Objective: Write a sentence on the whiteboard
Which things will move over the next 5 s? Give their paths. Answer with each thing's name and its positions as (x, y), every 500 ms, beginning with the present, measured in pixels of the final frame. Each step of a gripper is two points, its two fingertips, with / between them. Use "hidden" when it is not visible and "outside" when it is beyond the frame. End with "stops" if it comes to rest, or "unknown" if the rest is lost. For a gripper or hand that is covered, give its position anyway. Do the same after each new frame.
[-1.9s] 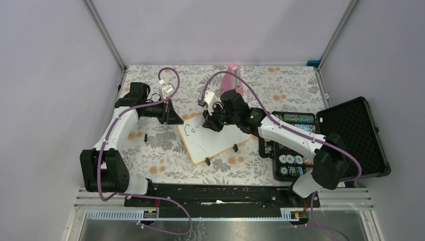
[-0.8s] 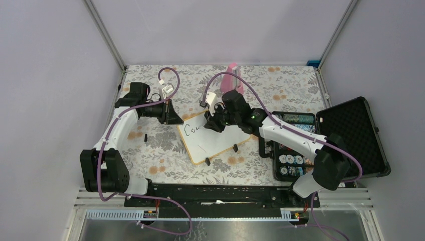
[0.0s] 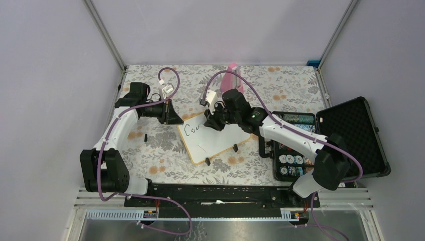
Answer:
white marker pen: (203, 125) (204, 125) (205, 127) (207, 128) (212, 122) (210, 124) stops
robot's right gripper: (205, 123)/(206, 122) (205, 124)/(206, 122) (206, 126)/(206, 124) (208, 127)/(209, 125) (214, 121)/(214, 120) (212, 123)/(212, 122) stops

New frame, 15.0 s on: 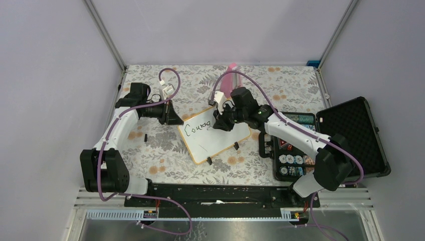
white marker pen: (213, 127) (219, 120) (218, 119) (218, 119) (218, 120) (217, 120) (217, 120) (218, 120) (219, 117) (218, 118) (218, 122)
robot's right gripper: (214, 126)/(214, 125) (222, 119)/(223, 118) (221, 119)/(221, 117) (220, 118)/(221, 117) (220, 119)/(220, 118) (219, 119)/(220, 118) (218, 120)/(219, 119) (220, 119)/(220, 118) (221, 117)/(222, 116) (219, 117)/(220, 116) (219, 121)/(219, 119)

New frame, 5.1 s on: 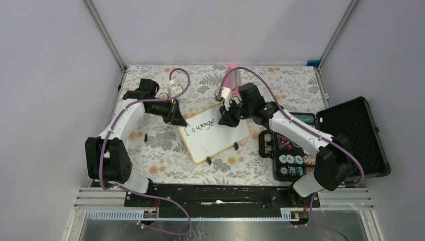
white marker pen: (218, 123) (220, 121) (224, 120) (228, 119) (229, 116) (226, 117) stops
robot's right gripper: (219, 122)/(220, 121) (222, 121)/(222, 119) (223, 123)/(224, 121) (229, 119)/(230, 118) (231, 115)/(232, 114) (227, 117)/(228, 116) stops

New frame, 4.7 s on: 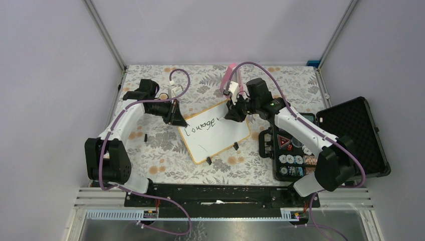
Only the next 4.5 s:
white marker pen: (224, 118) (225, 116) (226, 116) (226, 117) (228, 115) (229, 114) (230, 113) stops
robot's right gripper: (226, 117)/(226, 115) (227, 114)/(228, 113) (227, 115)/(228, 113) (228, 116)/(229, 115) (230, 114)/(230, 112) (231, 113)/(232, 111) (231, 112)/(232, 111) stops

